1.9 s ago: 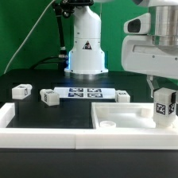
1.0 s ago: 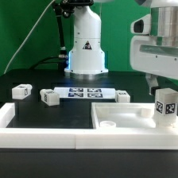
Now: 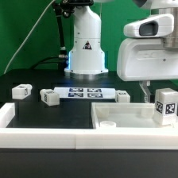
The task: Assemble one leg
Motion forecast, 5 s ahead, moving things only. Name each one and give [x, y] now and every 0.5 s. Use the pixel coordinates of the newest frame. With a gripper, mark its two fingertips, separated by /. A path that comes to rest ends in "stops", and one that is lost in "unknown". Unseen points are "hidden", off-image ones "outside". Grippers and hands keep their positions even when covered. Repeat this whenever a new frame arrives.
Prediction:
gripper: [153, 103]/outside [159, 103]/[174, 102] [159, 102]/[174, 103] [159, 101]/[173, 104] [161, 101]/[169, 105] [155, 99]/[175, 107] [151, 99]/outside [149, 103]/outside [157, 103]/[173, 104] [158, 103]/[174, 105] [156, 104]/[167, 107]

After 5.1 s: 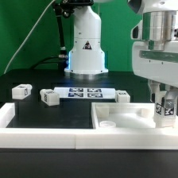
gripper: [157, 104]/[166, 107] [160, 103]/[162, 107] [157, 101]/[165, 110] [155, 101]/outside [150, 102]/outside [152, 103]/outside [157, 104]/[172, 106] [156, 104]/[169, 107] [165, 103]/[169, 107] [168, 103]/[168, 107] [163, 101]/[170, 109]

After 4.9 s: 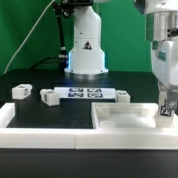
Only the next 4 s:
gripper: [165, 101]/[170, 109] [159, 100]/outside [154, 100]/outside [148, 101]/outside [156, 102]/[173, 104] [158, 102]/[171, 105] [161, 102]/[167, 105] [165, 102]/[164, 105] [163, 102]/[162, 105]

